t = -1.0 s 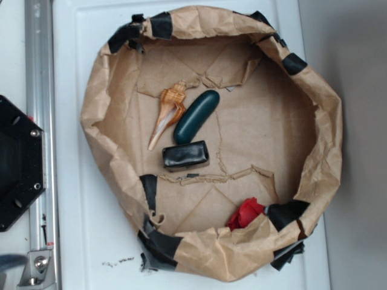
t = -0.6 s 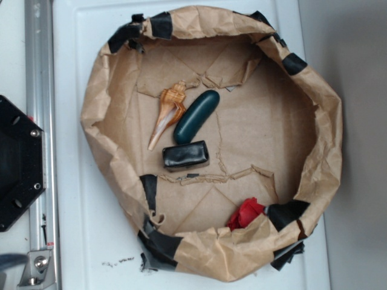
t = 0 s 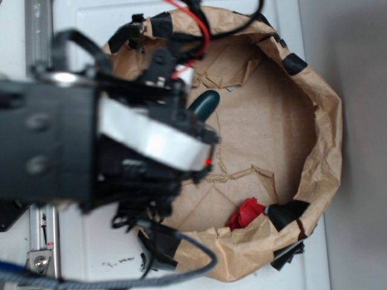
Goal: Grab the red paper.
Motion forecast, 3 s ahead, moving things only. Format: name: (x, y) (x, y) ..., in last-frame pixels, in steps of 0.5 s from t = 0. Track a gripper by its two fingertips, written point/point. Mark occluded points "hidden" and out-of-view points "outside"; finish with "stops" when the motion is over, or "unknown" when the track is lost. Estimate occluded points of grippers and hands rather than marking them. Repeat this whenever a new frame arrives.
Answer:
crumpled red paper: (247, 216) (246, 217) (243, 222) hidden (255, 237) (240, 167) (231, 126)
black robot gripper: (186, 77)/(158, 201) (260, 120)/(212, 209) (267, 168)/(209, 240) (268, 186)/(214, 246) (277, 196)/(230, 245) (251, 147)/(222, 180) (236, 118)/(217, 140)

